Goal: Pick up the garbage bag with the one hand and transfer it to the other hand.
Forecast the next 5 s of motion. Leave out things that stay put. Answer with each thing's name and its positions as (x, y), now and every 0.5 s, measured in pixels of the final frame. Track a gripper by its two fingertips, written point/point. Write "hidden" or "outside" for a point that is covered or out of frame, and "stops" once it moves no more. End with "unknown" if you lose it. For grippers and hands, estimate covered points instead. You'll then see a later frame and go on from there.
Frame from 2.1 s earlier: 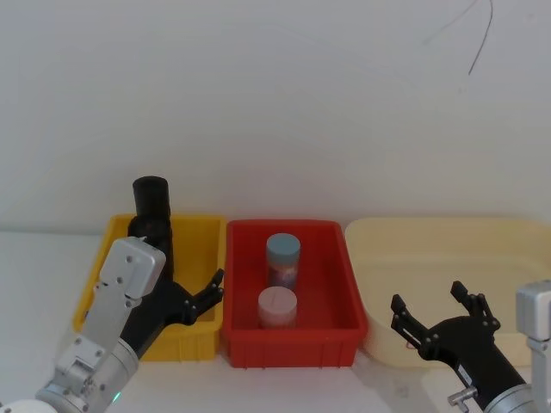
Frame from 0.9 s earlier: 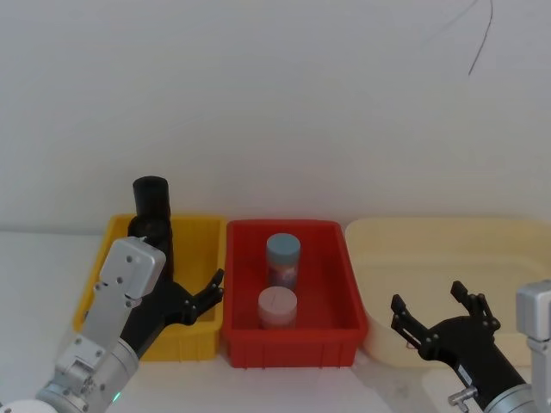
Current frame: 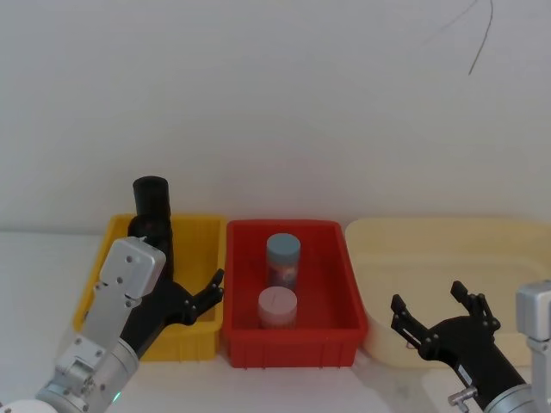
robot's right gripper: (395, 299)/(453, 284) (395, 299)/(453, 284) (394, 298)/(451, 284) (366, 291)/(418, 267) (334, 287)/(378, 257) (313, 291)/(353, 258) (286, 290)/(326, 257) (262, 289)/(301, 258) (252, 296)/(290, 266) (253, 307)/(290, 277) (253, 314)/(289, 285)

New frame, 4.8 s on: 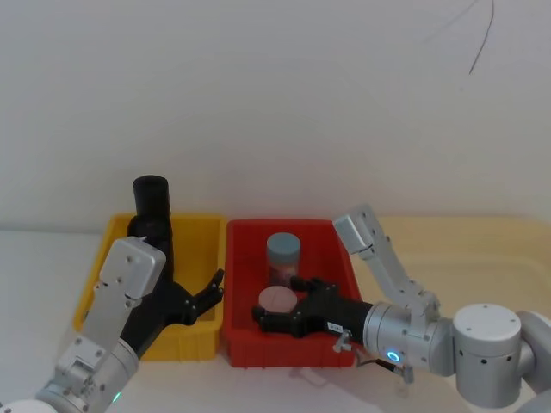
pink-lidded jar: (277, 311) (277, 311) (279, 311) (279, 311) (285, 297) (316, 253) (370, 216) (437, 211) (467, 250) (470, 276) (469, 277)
robot's right gripper: (253, 311)/(290, 282) (253, 316)/(289, 288) (258, 312)/(282, 294) (258, 313)/(282, 295) (262, 298)/(287, 279) (290, 247)/(318, 227) (347, 205)/(378, 185) (413, 202)/(447, 187) (446, 238)/(480, 228) (447, 250)/(486, 239) (444, 255)/(492, 242)

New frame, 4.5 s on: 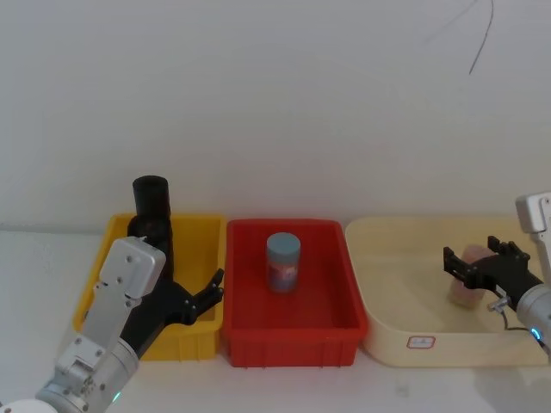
robot's left gripper: (170, 245)/(223, 275) (170, 245)/(223, 275) (188, 214)/(242, 246) (224, 202)/(280, 238) (207, 239)/(264, 273) (203, 249)/(260, 282) (171, 264)/(232, 291) (91, 288)/(158, 304) (54, 287)/(118, 301) (101, 286)/(159, 305) (126, 278)/(182, 297)

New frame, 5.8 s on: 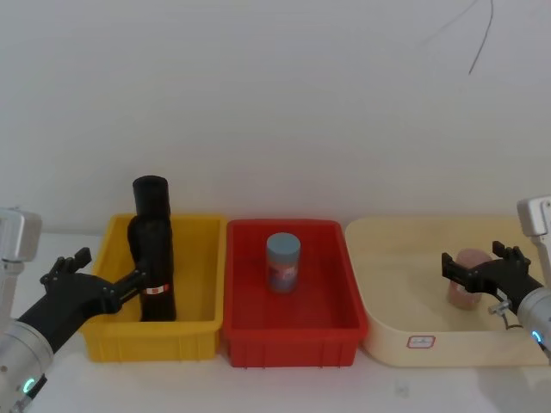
black garbage bag roll: (153, 269) (153, 269) (153, 269) (153, 269) (153, 269) (153, 269) (153, 269) (153, 269) (152, 268) (152, 267) (155, 253)
robot's left gripper: (91, 250)/(147, 264) (91, 252)/(144, 265) (109, 256)/(158, 271) (119, 257)/(166, 275) (133, 254)/(177, 273) (141, 248)/(185, 267) (140, 239)/(185, 258) (142, 236)/(184, 254) (151, 238)/(175, 249) (152, 239)/(172, 248) (153, 234)/(173, 243)

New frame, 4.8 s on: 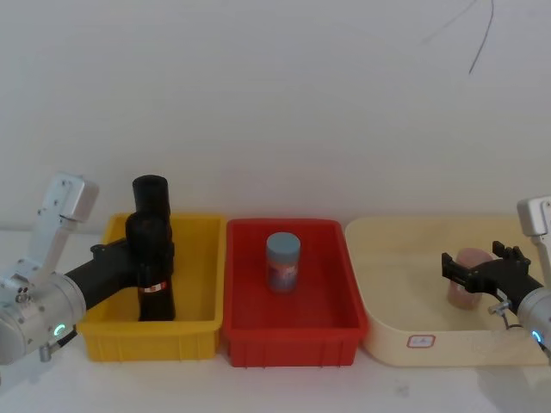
black garbage bag roll: (152, 267) (161, 232) (183, 195) (221, 176) (258, 162) (287, 155) (297, 152) stops
robot's left gripper: (152, 239)/(172, 247) (159, 210)/(179, 220) (186, 166)/(206, 178) (225, 146)/(241, 158) (268, 133)/(281, 146) (299, 125)/(310, 139) (310, 121)/(321, 136) stops
robot's right gripper: (444, 257)/(492, 244) (444, 257)/(492, 244) (444, 256)/(492, 243) (437, 240)/(485, 222) (429, 221)/(474, 193) (413, 227)/(451, 190) (383, 250)/(411, 207) (354, 244)/(378, 198) (332, 222)/(357, 176) (312, 204)/(336, 158) (300, 192)/(323, 145)

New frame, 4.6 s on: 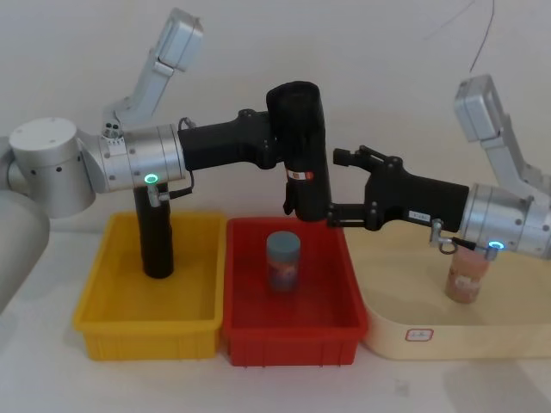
robot's right gripper: (308, 202)/(332, 155) (299, 191)/(322, 145) (297, 195)/(323, 151) (301, 200)/(331, 163) (297, 189)/(326, 153) (286, 190)/(311, 149) (275, 204)/(299, 159) (270, 199)/(294, 156) (268, 189)/(292, 152) (265, 185)/(290, 152) (260, 182)/(286, 150)

